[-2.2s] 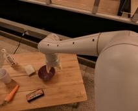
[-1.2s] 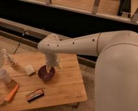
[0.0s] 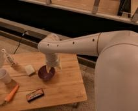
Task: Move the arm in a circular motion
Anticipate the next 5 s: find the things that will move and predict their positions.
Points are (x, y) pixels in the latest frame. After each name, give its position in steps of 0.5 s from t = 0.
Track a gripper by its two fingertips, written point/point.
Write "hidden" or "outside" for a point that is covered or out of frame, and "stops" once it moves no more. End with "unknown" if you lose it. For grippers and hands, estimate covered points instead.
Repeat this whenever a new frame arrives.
robot's right gripper: (49, 73)/(62, 72) (49, 73)/(62, 72) (48, 72)/(61, 70) (49, 72)/(62, 70) (56, 72)/(70, 72) (67, 68)/(80, 69) (68, 58)/(80, 59) (62, 50)/(73, 48) (48, 49)/(58, 45) (31, 54)/(41, 48) (23, 68)/(33, 58)

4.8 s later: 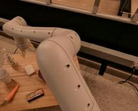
robot's right gripper: (24, 60)/(33, 52) (25, 79)/(34, 68) (31, 87)/(42, 76) (44, 86)/(57, 78) (61, 79)/(74, 74) (67, 65)/(80, 63) (64, 56)/(75, 54) (50, 54)/(60, 50) (36, 59)/(46, 54) (25, 71)/(36, 63) (27, 79)/(37, 69)

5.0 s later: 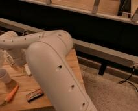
robot's right gripper: (27, 79)/(37, 69) (37, 88)/(50, 77) (52, 85)/(65, 79) (64, 76)/(78, 73) (66, 65)/(79, 63) (58, 57)/(70, 55) (47, 59)/(57, 55) (43, 58)/(54, 54) (41, 59)/(52, 55) (25, 73)/(37, 65) (23, 84)/(35, 74)

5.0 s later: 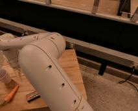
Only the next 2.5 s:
robot's right gripper: (23, 84)/(35, 74) (30, 88)/(43, 79) (39, 89)/(53, 81) (53, 84)/(67, 80) (66, 74)/(80, 73) (67, 63)/(79, 62)

